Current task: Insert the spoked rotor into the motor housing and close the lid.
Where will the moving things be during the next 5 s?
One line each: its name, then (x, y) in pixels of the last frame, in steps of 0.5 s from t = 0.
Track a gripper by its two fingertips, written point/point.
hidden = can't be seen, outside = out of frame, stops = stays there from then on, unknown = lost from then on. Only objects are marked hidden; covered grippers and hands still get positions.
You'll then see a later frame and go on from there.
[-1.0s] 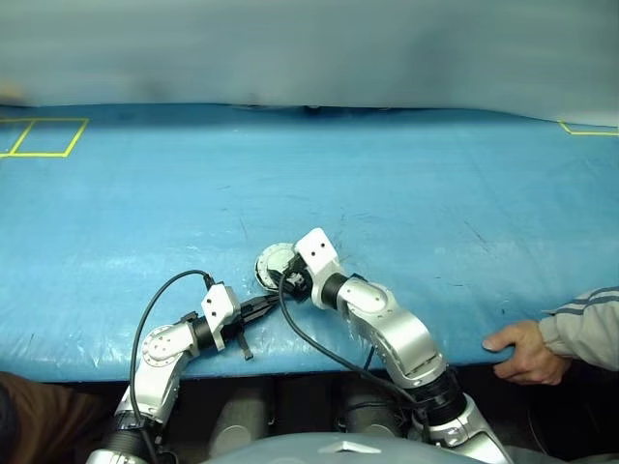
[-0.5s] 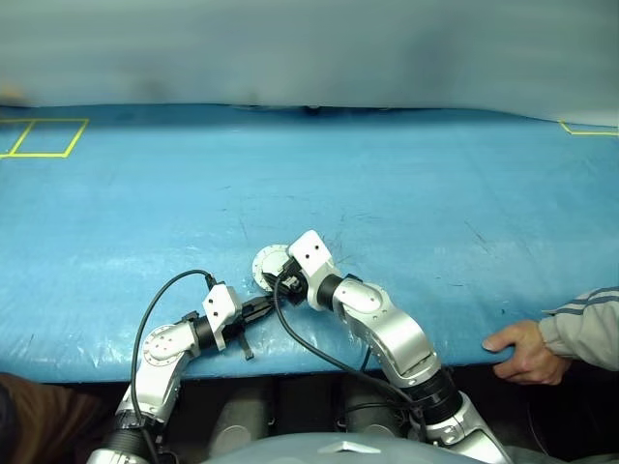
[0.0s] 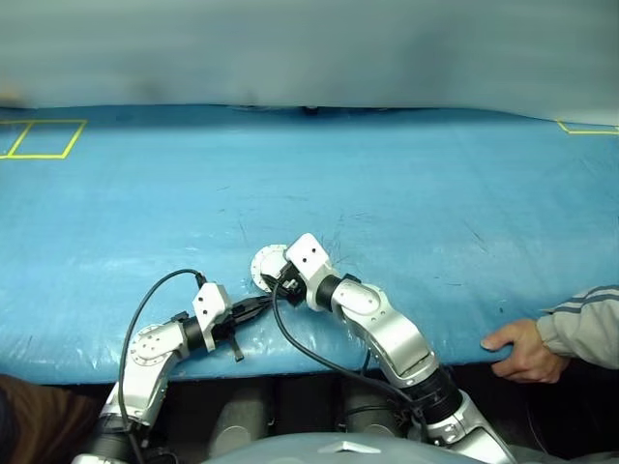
round silver lid: (275, 268) (276, 268) (277, 268) (279, 269) (281, 269) (284, 269) (283, 269) (282, 267) (293, 255) (306, 229) (296, 213)
silver motor housing: (276, 273) (277, 273) (278, 273) (280, 274) (282, 275) (284, 276) (284, 275) (283, 272) (294, 260) (306, 232) (297, 217)
left gripper: (272, 297)/(273, 300) (258, 266)/(260, 269) (259, 265)/(261, 268) (262, 269)/(264, 272) (265, 271)/(266, 274) (265, 272)/(266, 275) (264, 272)/(265, 275) (262, 270)/(264, 272) (266, 260)/(269, 262) (270, 246)/(280, 245) (272, 234)/(279, 229)
right gripper: (261, 275)/(283, 254) (262, 275)/(284, 254) (263, 276)/(286, 255) (262, 280)/(289, 254) (267, 279)/(295, 253) (291, 266)/(319, 262) (292, 274)/(308, 276) (295, 276)/(301, 283) (309, 261)/(312, 271) (323, 236)/(325, 247) (315, 220)/(318, 233)

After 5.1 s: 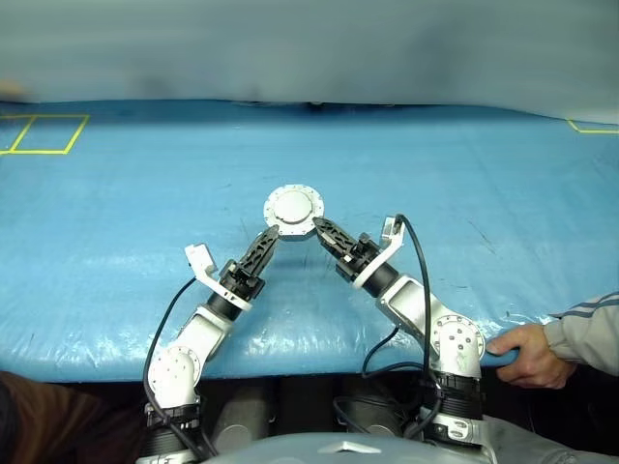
round silver lid: (293, 210) (295, 208) (293, 206) (290, 204) (282, 214) (275, 223) (268, 223) (241, 208) (233, 195) (229, 197) (224, 200)
silver motor housing: (294, 215) (295, 214) (293, 212) (290, 210) (282, 220) (276, 228) (268, 228) (242, 211) (234, 199) (230, 202) (225, 205)
left gripper: (272, 232)/(279, 225) (273, 221)/(282, 210) (274, 221)/(282, 210) (275, 225)/(281, 213) (274, 228)/(281, 211) (275, 231)/(284, 211) (269, 230)/(278, 211) (243, 213)/(249, 196) (233, 198)/(241, 183) (217, 195)/(240, 189) (222, 195)/(259, 205)
right gripper: (312, 218)/(316, 231) (310, 221)/(315, 234) (308, 220)/(313, 233) (306, 217)/(311, 232) (298, 226)/(304, 240) (292, 234)/(298, 248) (296, 232)/(304, 248) (317, 222)/(326, 235) (320, 234)/(332, 238) (332, 232)/(351, 231) (348, 234)/(372, 227)

